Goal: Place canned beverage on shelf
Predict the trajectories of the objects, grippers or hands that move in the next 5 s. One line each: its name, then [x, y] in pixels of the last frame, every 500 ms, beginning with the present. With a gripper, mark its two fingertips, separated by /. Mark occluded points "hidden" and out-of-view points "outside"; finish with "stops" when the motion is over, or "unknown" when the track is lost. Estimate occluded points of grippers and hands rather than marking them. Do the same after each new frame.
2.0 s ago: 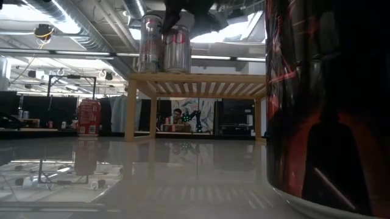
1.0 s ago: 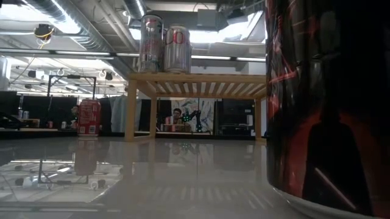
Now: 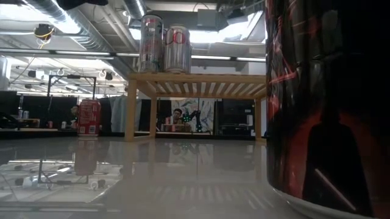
red Coca-Cola can: hidden hidden hidden hidden hidden hidden [229, 2] [225, 30] [218, 53] [216, 56] [213, 57]
robot's left gripper: [107, 4]/outside [108, 7]/outside [108, 7]/outside [108, 7]/outside [108, 7]/outside outside outside outside stops
robot's right gripper: outside outside outside outside outside outside outside [225, 27]/[232, 37] [218, 41]/[224, 48] [215, 45]/[221, 52] [210, 48]/[217, 54]

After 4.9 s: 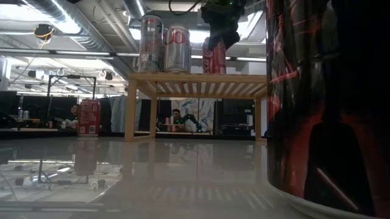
red Coca-Cola can: [214, 57] [208, 57] stops
robot's left gripper: outside outside outside [119, 3]/outside [120, 34]/[133, 18] [103, 54]/[121, 46] [91, 73]/[110, 77] [88, 86]/[107, 91] [85, 94]/[103, 101] [84, 101]/[99, 110] [84, 105]/[100, 112]
robot's right gripper: [210, 47]/[217, 54] [204, 47]/[209, 53] [203, 46]/[206, 52] [212, 18]/[215, 29] outside/[249, 9] [243, 18]/[245, 26] [244, 26]/[243, 33] [246, 27]/[245, 34] stops

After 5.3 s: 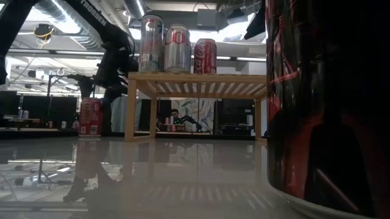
red Star Wars Coca-Cola can: [91, 118] [92, 118] [92, 118] [93, 118] [96, 117] [97, 77] [110, 49] [127, 26] [158, 28] [177, 66] [177, 95]
robot's left gripper: [84, 106]/[102, 111] [86, 107]/[103, 110] [84, 105]/[102, 109] [85, 101]/[103, 105] [84, 110]/[98, 112] [82, 76]/[98, 73] [61, 35]/[69, 20] [99, 19]/outside [152, 32]/[139, 4] [176, 81]/[156, 74] [181, 84]/[161, 83]
robot's right gripper: [247, 27]/[245, 35] [246, 26]/[245, 34] [246, 23]/[243, 32] [244, 22]/[242, 31] [245, 22]/[242, 31] [245, 23]/[243, 32] [248, 12]/[249, 32] outside outside/[309, 25] outside/[324, 29] outside/[320, 24]

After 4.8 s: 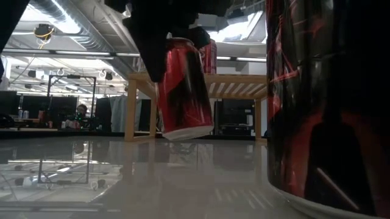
red Star Wars Coca-Cola can: [183, 89] [167, 103] [179, 104] [191, 105] [194, 105] [194, 105] [194, 105] [194, 105] [191, 105] [188, 105] [184, 104]
robot's left gripper: [181, 84]/[160, 80] [170, 92]/[147, 92] [186, 94]/[163, 93] [196, 73]/[174, 74] [182, 31]/[167, 17] outside [100, 27]/outside [131, 19]/outside [151, 92]/[167, 42] [150, 129]/[168, 112] [142, 142]/[160, 135]
robot's right gripper: outside/[322, 27] outside/[318, 23] outside/[316, 22] outside/[304, 1] outside outside/[284, 16] [291, 3]/[273, 25] [290, 49]/[277, 61] [255, 88]/[255, 92] [207, 100]/[219, 107] [197, 95]/[209, 105]

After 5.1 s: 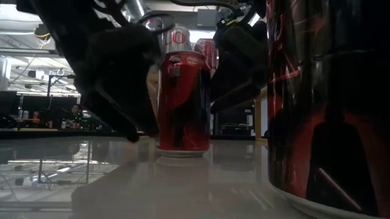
red Star Wars Coca-Cola can: [183, 104] [179, 103] [176, 103] [176, 103] [172, 101] [168, 100] [163, 100] [157, 100] [159, 100] [169, 77] [190, 35]
robot's left gripper: [136, 139]/[153, 133] [135, 118]/[154, 112] [124, 121]/[139, 113] [121, 113]/[125, 89] [135, 117]/[150, 100] [120, 124]/[137, 116] [111, 127]/[124, 118] [113, 128]/[123, 119] [116, 126]/[126, 118] [119, 121]/[126, 111] [92, 69]/[90, 46]
robot's right gripper: [198, 95]/[209, 106] [209, 90]/[212, 109] [196, 84]/[197, 103] [195, 106]/[203, 112] [184, 91]/[194, 103] [195, 92]/[199, 107] [194, 91]/[191, 112] [164, 76]/[167, 95] [156, 76]/[161, 94] [148, 78]/[155, 91] outside/[201, 15]

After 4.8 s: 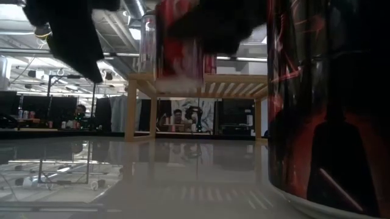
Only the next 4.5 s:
red Star Wars Coca-Cola can: [180, 41] [205, 25] [209, 38] [207, 51] stops
robot's left gripper: [100, 83]/[100, 62] [94, 67]/[90, 45] [94, 68]/[88, 46] [94, 68]/[88, 46] [93, 68]/[88, 46] [93, 68]/[88, 46] [99, 62]/[93, 34] [129, 28]/outside [130, 70]/outside [186, 105]/outside
robot's right gripper: [168, 23]/[176, 41] [200, 9]/[213, 18] [199, 36]/[212, 44] [198, 46]/[211, 53] [193, 44]/[212, 53] [196, 29]/[216, 41] outside outside outside outside/[342, 101]

